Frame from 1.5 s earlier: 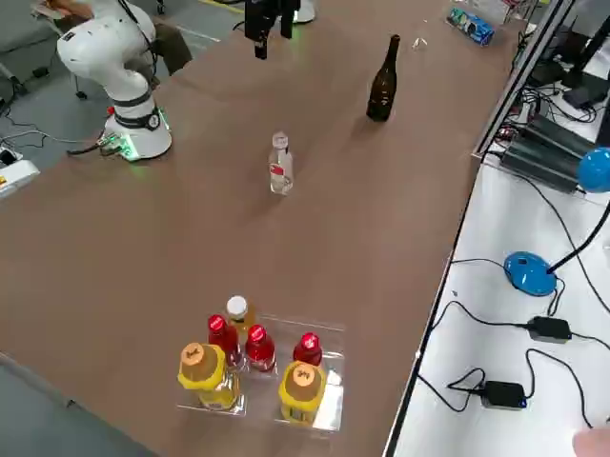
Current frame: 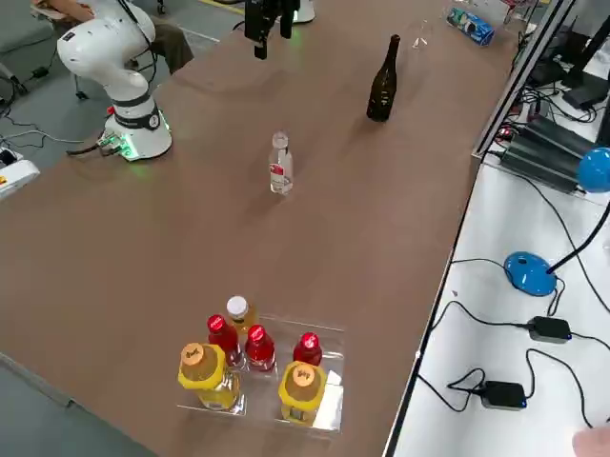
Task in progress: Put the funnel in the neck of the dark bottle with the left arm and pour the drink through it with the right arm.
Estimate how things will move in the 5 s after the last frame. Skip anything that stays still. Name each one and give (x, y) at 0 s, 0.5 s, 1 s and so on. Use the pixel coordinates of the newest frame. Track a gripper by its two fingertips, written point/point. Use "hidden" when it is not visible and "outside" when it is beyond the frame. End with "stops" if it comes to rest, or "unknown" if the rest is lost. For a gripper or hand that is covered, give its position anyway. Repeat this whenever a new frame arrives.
clear funnel: (420, 40) (420, 40) (420, 40) (420, 39) (420, 34) hidden hidden hidden hidden hidden (407, 2)
robot's left gripper: outside (432, 18)/(443, 2) (428, 27)/(438, 12) (427, 26)/(432, 19) (431, 21)/(432, 20) (438, 8)/(439, 6) outside outside outside outside outside
robot's right gripper: (260, 58)/(283, 39) (259, 58)/(283, 39) (257, 59)/(281, 40) (257, 59)/(281, 40) (258, 59)/(281, 39) (255, 74)/(270, 48) (256, 122)/(255, 88) (270, 161)/(252, 129) (292, 184)/(266, 166) (293, 186)/(265, 176) (289, 187)/(262, 177)

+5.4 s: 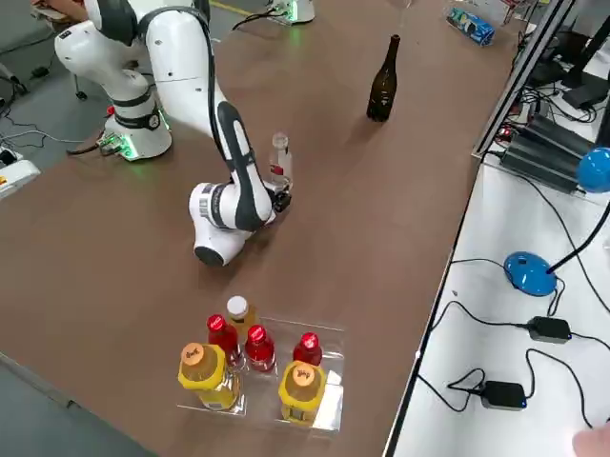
clear funnel: (407, 0) (400, 5) (399, 13) stops
clear plastic bottle with red label: (280, 166) (280, 166) (280, 166) (281, 165) (282, 165) (295, 145) (309, 126) (333, 87) (345, 51) (339, 19) (335, 0)
robot's left gripper: outside (404, 4)/(405, 5) (403, 12)/(403, 12) (402, 12)/(404, 14) outside outside outside/(439, 0) outside/(436, 9) (408, 12)/(429, 28) (392, 19)/(415, 33) (387, 20)/(411, 31)
robot's right gripper: (289, 186)/(262, 176) (294, 179)/(268, 169) (297, 173)/(271, 164) (295, 170)/(277, 163) (292, 168)/(280, 163) (298, 162)/(286, 156) (315, 137)/(303, 128) (331, 104)/(321, 91) (349, 66)/(342, 51) (347, 22)/(344, 5) outside

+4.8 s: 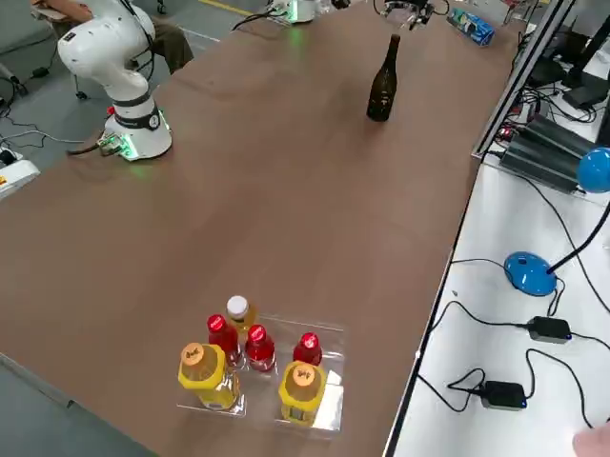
clear plastic bottle with red label: (335, 0) hidden hidden hidden hidden hidden hidden hidden (357, 0) stops
robot's left gripper: (390, 18)/(414, 30) (385, 24)/(408, 33) (384, 26)/(408, 35) (386, 30)/(409, 39) (387, 31)/(406, 39) (389, 36)/(402, 42) stops
robot's right gripper: (347, 5)/outside outside outside outside outside outside outside (353, 1)/outside stops

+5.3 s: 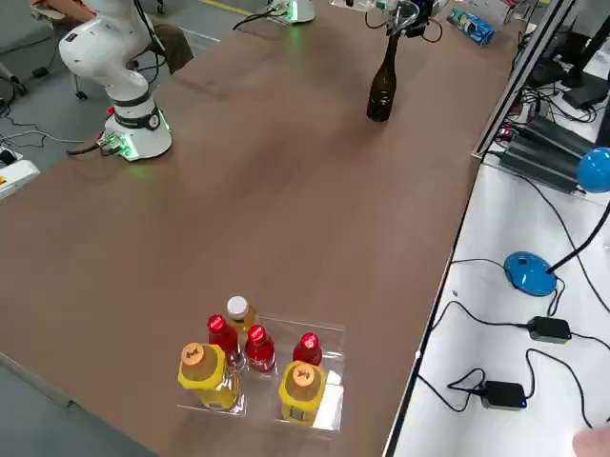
clear plastic bottle with red label: (360, 1) hidden hidden hidden hidden hidden hidden hidden (385, 19) (380, 47) (354, 82)
robot's left gripper: (392, 35)/(399, 38) (393, 35)/(399, 38) (393, 35)/(399, 38) (392, 35)/(400, 38) (392, 35)/(399, 38) (393, 35)/(400, 38) (392, 35)/(400, 38) (389, 27)/(413, 37) (397, 27)/(422, 35) (417, 13)/(440, 19) outside/(454, 2)
robot's right gripper: (353, 4)/outside outside outside outside outside outside outside (378, 8)/outside (384, 24)/(384, 12) (372, 67)/(367, 52) (348, 108)/(339, 95)

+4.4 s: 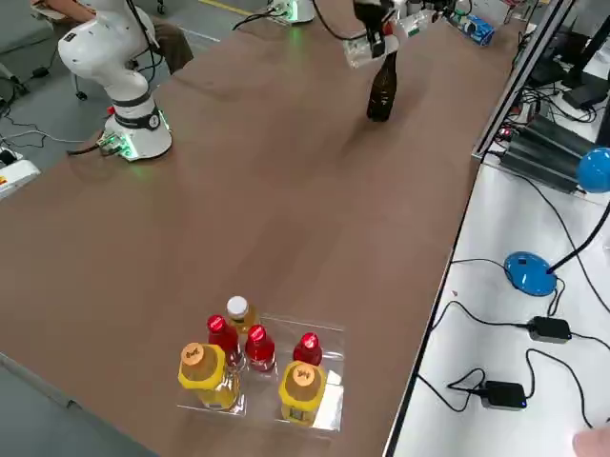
clear plastic bottle with red label: (385, 40) (359, 75) (333, 110) (310, 136) (289, 157) (286, 159) (284, 162) (282, 164) (280, 165) stops
robot's left gripper: (414, 15)/(437, 21) outside/(451, 7) outside outside outside outside outside outside outside stops
robot's right gripper: (376, 57)/(372, 43) (351, 102)/(343, 88) (336, 126)/(325, 115) (317, 155)/(304, 146) (300, 167)/(287, 161) (293, 171)/(281, 165) (292, 168)/(279, 161) (293, 169)/(279, 161) (294, 170)/(277, 161) (297, 172)/(275, 160) (296, 179)/(271, 165)

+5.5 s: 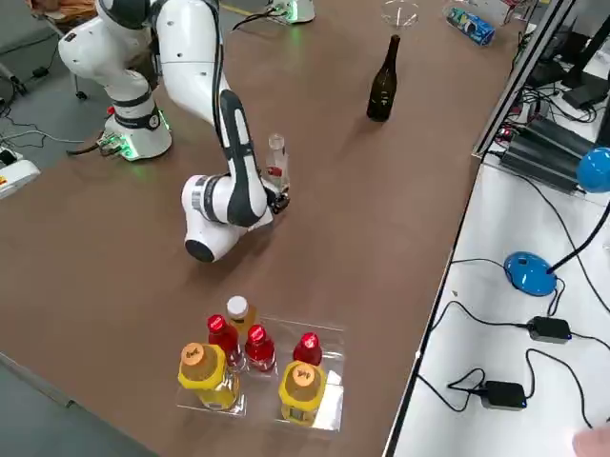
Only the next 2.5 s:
robot's right gripper: (288, 188)/(262, 173) (282, 188)/(257, 166) (272, 178)/(256, 145) (268, 136)/(273, 100) (268, 92)/(287, 65) (256, 60)/(282, 41)

